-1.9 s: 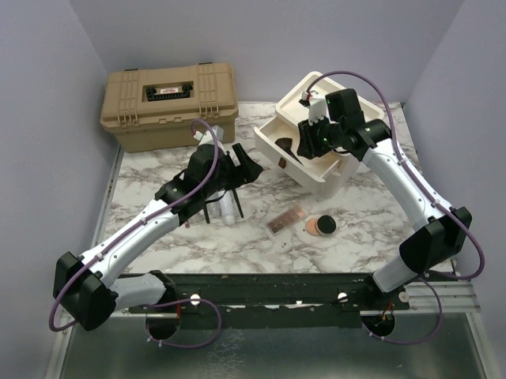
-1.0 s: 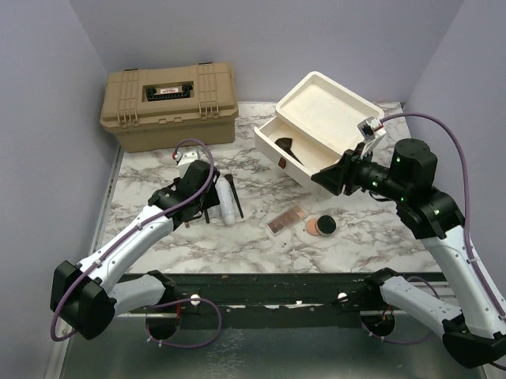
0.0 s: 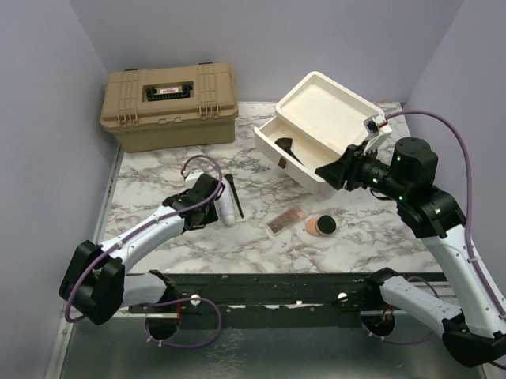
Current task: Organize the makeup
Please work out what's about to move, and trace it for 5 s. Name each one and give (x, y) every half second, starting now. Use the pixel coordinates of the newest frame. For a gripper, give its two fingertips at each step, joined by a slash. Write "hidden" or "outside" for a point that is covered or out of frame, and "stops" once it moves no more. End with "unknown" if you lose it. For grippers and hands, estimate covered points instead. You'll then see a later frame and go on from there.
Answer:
large black makeup brush: hidden hidden hidden hidden hidden hidden (202, 188) (197, 170) (207, 151) (236, 146) (267, 142)
robot's left gripper: (203, 218)/(211, 216) (205, 219)/(212, 218) (205, 220)/(210, 219) (206, 220)/(209, 219) (207, 219)/(209, 218) (207, 216)/(208, 216) (206, 212)/(207, 212) (204, 197)/(205, 196) (213, 176)/(215, 175) (251, 166)/(252, 166) (278, 175)/(278, 175)
robot's right gripper: (316, 169)/(325, 166) (316, 170)/(325, 167) (316, 172)/(325, 170) (316, 173)/(325, 170) (316, 173)/(325, 170) (316, 176)/(326, 173) (314, 177)/(328, 173) (311, 175)/(325, 169) (307, 170)/(318, 164) (305, 171)/(313, 164) (306, 171)/(313, 165)

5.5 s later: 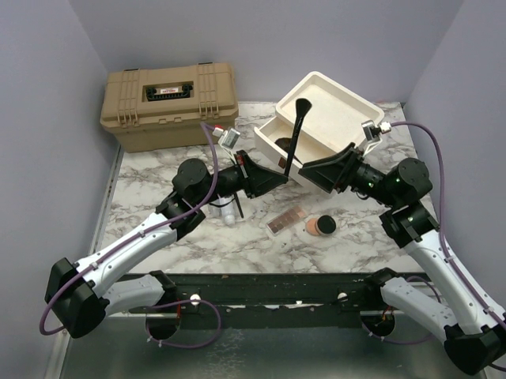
large black makeup brush: (296, 139) (304, 141) (306, 140) (307, 138) (308, 137) (308, 137) (308, 138) (308, 140) (307, 142) (309, 131) (300, 134)
robot's left gripper: (287, 176)/(287, 177) (293, 179)/(293, 179) (296, 178)/(297, 178) (298, 175)/(299, 176) (299, 175)/(299, 176) (299, 176)/(300, 176) (300, 176)/(300, 176) (299, 177)/(301, 178) (282, 171)/(297, 176) (269, 175)/(288, 178) (252, 172)/(276, 172)
robot's right gripper: (301, 168)/(304, 164) (301, 166)/(303, 163) (301, 160)/(302, 159) (299, 160)/(300, 159) (299, 159)/(300, 158) (299, 159)/(300, 158) (299, 159)/(299, 159) (299, 160)/(299, 160) (301, 162)/(302, 162) (307, 149)/(309, 148) (303, 149)/(305, 148)

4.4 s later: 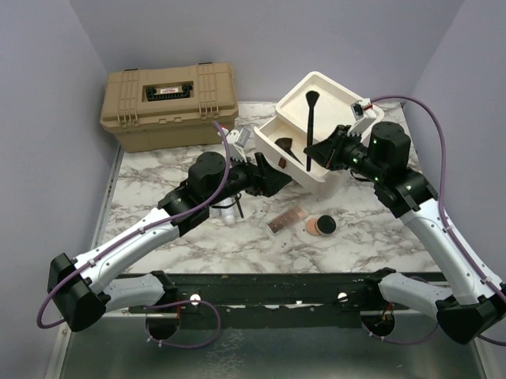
large black makeup brush: (311, 130) (301, 132) (297, 140) (299, 146) (301, 148) (302, 150) stops
robot's left gripper: (274, 173)/(291, 177) (256, 173)/(279, 174) (249, 171)/(273, 169) (249, 171)/(273, 170) (249, 172)/(273, 171) (244, 175)/(267, 171) (242, 175)/(265, 169) (247, 183)/(268, 177) (243, 194)/(262, 189) (240, 209)/(258, 206) (238, 209)/(253, 207)
robot's right gripper: (307, 149)/(309, 149) (306, 148)/(308, 147) (300, 157)/(302, 156) (305, 156)/(308, 155) (310, 160)/(313, 159) (309, 160)/(313, 158) (310, 158)/(315, 155) (306, 148)/(318, 142) (315, 157)/(334, 150) (326, 153)/(345, 150) (323, 153)/(341, 152)

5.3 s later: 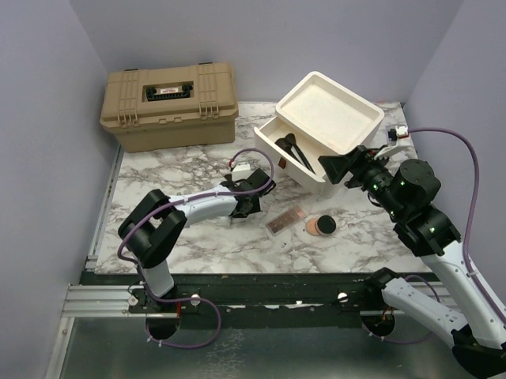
slim black makeup brush: (235, 196) (235, 196) hidden hidden hidden (231, 158) (250, 154) (283, 147) (300, 152) stops
robot's left gripper: (237, 209)/(250, 207) (239, 210)/(245, 209) (243, 210)/(243, 210) (245, 210)/(245, 210) (241, 206)/(241, 206) (235, 189)/(235, 189) (249, 177)/(249, 177) (281, 172)/(281, 172) (295, 179)/(295, 179) stops
robot's right gripper: (321, 155)/(339, 155) (321, 157)/(339, 156) (321, 158)/(339, 159) (322, 159)/(341, 161) (322, 159)/(341, 161) (300, 165)/(318, 164) (286, 173)/(301, 169) (290, 171)/(301, 166) (295, 166)/(303, 163) (296, 164)/(299, 163) (297, 162)/(298, 162)

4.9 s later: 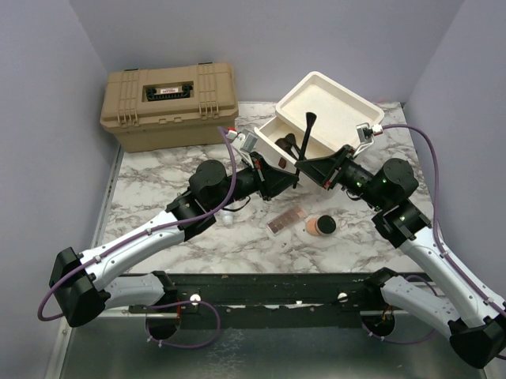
slim black makeup brush: (304, 150) (303, 150) (304, 151) (305, 139) (306, 138) (302, 141) (301, 142) (298, 152) stops
robot's left gripper: (298, 177)/(298, 177) (295, 175)/(300, 178) (276, 171)/(292, 176) (250, 169)/(273, 169) (240, 174)/(264, 168) (236, 175)/(258, 166) (236, 176)/(257, 167) (236, 176)/(257, 167) (235, 178)/(255, 168) (226, 182)/(247, 172) (177, 206)/(199, 191)
robot's right gripper: (297, 162)/(298, 162) (297, 162)/(298, 162) (299, 163)/(300, 163) (304, 151)/(306, 151) (307, 146)/(309, 146) (304, 151)/(306, 150) (305, 152)/(308, 150) (301, 150)/(307, 146) (298, 145)/(305, 141) (301, 138)/(319, 132) (292, 146)/(309, 142)

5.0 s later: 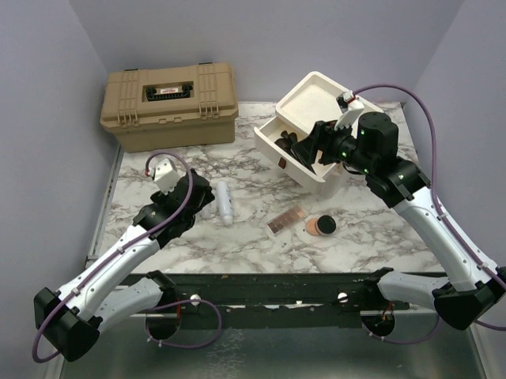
robot's left gripper: (182, 204)/(204, 190) (160, 218)/(177, 203) (167, 221)/(180, 209) (170, 222)/(182, 212) (171, 222)/(183, 213) (172, 224)/(184, 216) (173, 223)/(184, 215) (174, 223)/(185, 216) (176, 224)/(184, 219) (181, 222)/(182, 221) (179, 207)/(180, 206)
robot's right gripper: (294, 145)/(311, 141) (293, 151)/(309, 147) (293, 153)/(309, 150) (293, 153)/(309, 150) (293, 153)/(309, 149) (292, 153)/(308, 150) (292, 153)/(308, 150) (291, 154)/(307, 151) (290, 154)/(306, 151) (290, 155)/(306, 152) (297, 154)/(313, 151)

